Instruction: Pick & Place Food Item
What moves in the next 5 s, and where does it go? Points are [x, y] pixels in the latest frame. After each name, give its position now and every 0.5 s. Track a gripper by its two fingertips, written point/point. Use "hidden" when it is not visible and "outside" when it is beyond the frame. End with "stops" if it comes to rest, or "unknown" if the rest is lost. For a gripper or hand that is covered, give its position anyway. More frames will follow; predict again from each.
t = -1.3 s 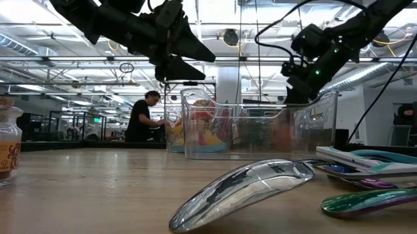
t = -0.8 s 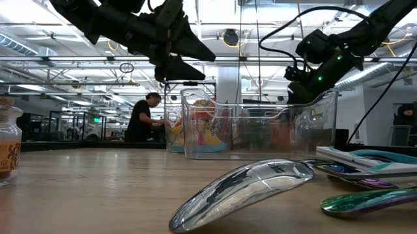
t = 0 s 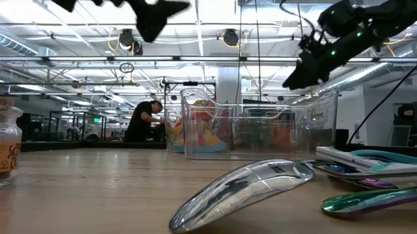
purple-labelled spice bottle: hidden hidden hidden hidden hidden [146, 20] [202, 45] [215, 41] [234, 29] [272, 5] [268, 5]
robot's left gripper: [191, 7]/outside outside outside outside outside [148, 13]/outside [194, 46]/[199, 30] [204, 38]/[207, 22] [211, 8]/outside outside [233, 15]/outside
robot's right gripper: [284, 90]/[291, 94] [285, 73]/[292, 78] [281, 66]/[286, 72] [279, 61]/[283, 68] [279, 61]/[283, 68] [282, 20]/[275, 40] [246, 23]/[236, 44] [218, 32]/[211, 54] [225, 42]/[222, 54] [263, 16]/[259, 28] [256, 8]/[253, 22]

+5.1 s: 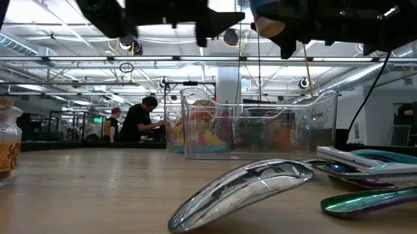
purple-labelled spice bottle: [267, 5] [256, 4] [245, 2] [243, 22] [246, 38] [247, 41] [253, 40] [263, 37] [265, 66] [264, 113] [262, 131]
robot's left gripper: [243, 14]/outside [279, 15]/outside [277, 7]/outside [254, 29]/[260, 21] [265, 55]/[273, 48] [264, 56]/[272, 50] [262, 57]/[273, 48] [251, 52]/[262, 41] [215, 62]/[223, 50] [211, 69]/[220, 57] [211, 69]/[220, 57]
robot's right gripper: [255, 10]/[251, 24] [253, 15]/[250, 28] [253, 17]/[250, 31] [273, 43]/[267, 61] [260, 7]/[253, 28] [248, 11]/[242, 29] [252, 14]/[247, 27] [272, 10]/[269, 21] [267, 49]/[269, 54] [263, 96]/[267, 99] [260, 116]/[263, 118]

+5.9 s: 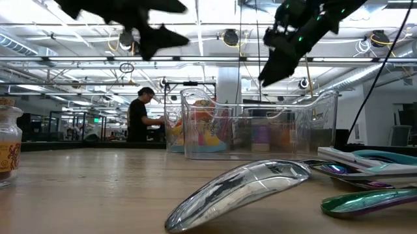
glass spice jar with cork: [4, 142] [4, 142] [14, 143] [24, 143] [29, 138] [127, 100] [200, 73] [221, 66] [222, 67] [212, 96] [198, 141]
clear plastic bin: [259, 127] [259, 127] [259, 127] [259, 127] [259, 127] [261, 127] [279, 127] [312, 127] [314, 127] stops
robot's left gripper: [190, 43]/[187, 14] [29, 84]/outside outside [20, 176]/outside [72, 189]/[42, 194] [148, 131]/[141, 129] [235, 82]/[239, 76] [238, 85]/[242, 80] [235, 89]/[239, 83] [235, 78]/[245, 56] [214, 83]/[223, 61]
robot's right gripper: [260, 83]/[264, 90] [264, 47]/[265, 59] [264, 42]/[263, 56] [264, 42]/[263, 56] [264, 42]/[263, 56] [263, 34]/[261, 51] [267, 17]/[256, 40] [233, 35]/[223, 59] [226, 48]/[221, 60] [228, 51]/[226, 55] [232, 50]/[230, 54]

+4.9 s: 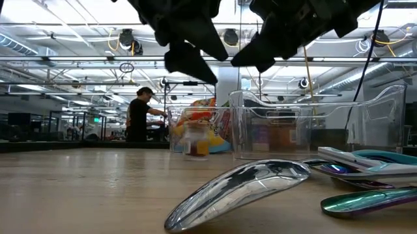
glass spice jar with cork: [197, 141] [201, 141] [201, 141] [204, 141] [206, 141] [204, 117] [209, 81] [213, 75] [213, 75] [234, 70] [264, 79]
robot's left gripper: [217, 81]/[224, 59] [196, 115]/[206, 113] [181, 155]/[194, 153] [193, 164]/[207, 171] [197, 162]/[207, 167] [193, 130]/[202, 130] [209, 88]/[216, 85] [208, 90]/[215, 87] [207, 90]/[215, 87] [198, 97]/[210, 93] [198, 99]/[212, 97]
robot's right gripper: [233, 53]/[231, 56] [236, 48]/[233, 55] [241, 55]/[236, 61] [240, 55]/[236, 61] [240, 54]/[236, 61] [232, 27]/[224, 43] [219, 53]/[210, 69] [216, 55]/[210, 67] [215, 58]/[211, 66] [239, 56]/[234, 63] [266, 75]/[267, 78]

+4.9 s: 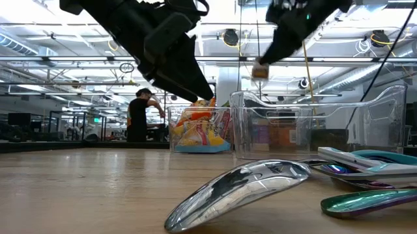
glass spice jar with cork: [261, 70] [276, 115] [276, 134] [281, 138] [284, 140] stops
clear plastic bin: [316, 127] [317, 127] [317, 127] [317, 127] [317, 127] [317, 127] [317, 127] [291, 127] [263, 127] stops
robot's left gripper: [198, 99]/[211, 96] [199, 99]/[212, 97] [201, 98]/[215, 94] [201, 98]/[215, 94] [201, 98]/[215, 94] [208, 90]/[224, 83] [211, 90]/[227, 83] [212, 89]/[230, 82] [212, 89]/[230, 82] [214, 90]/[232, 79] [226, 83]/[244, 55]
robot's right gripper: [260, 64]/[261, 67] [276, 108]/[277, 110] [274, 124]/[275, 125] [273, 130]/[274, 131] [273, 126]/[274, 128] [293, 79]/[292, 86] [387, 83]/[387, 83] [363, 116]/[363, 116] [320, 110]/[320, 110] [319, 92]/[319, 92] [329, 25]/[329, 25]

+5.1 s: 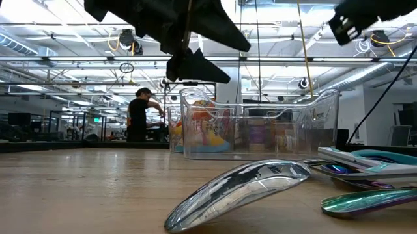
silver spoon: [274, 185] [274, 185] [274, 185] [274, 185] [307, 137] [363, 57] hidden [282, 12] [261, 35] [259, 60] [258, 87]
robot's left gripper: [229, 79]/[246, 50] [234, 69]/[251, 37] outside [156, 18]/outside [157, 23]/outside stops
robot's right gripper: [333, 8]/[333, 8] outside outside outside outside outside outside [324, 22]/[321, 25] [302, 46]/[301, 47] [302, 69]/[301, 70] [308, 90]/[307, 91]

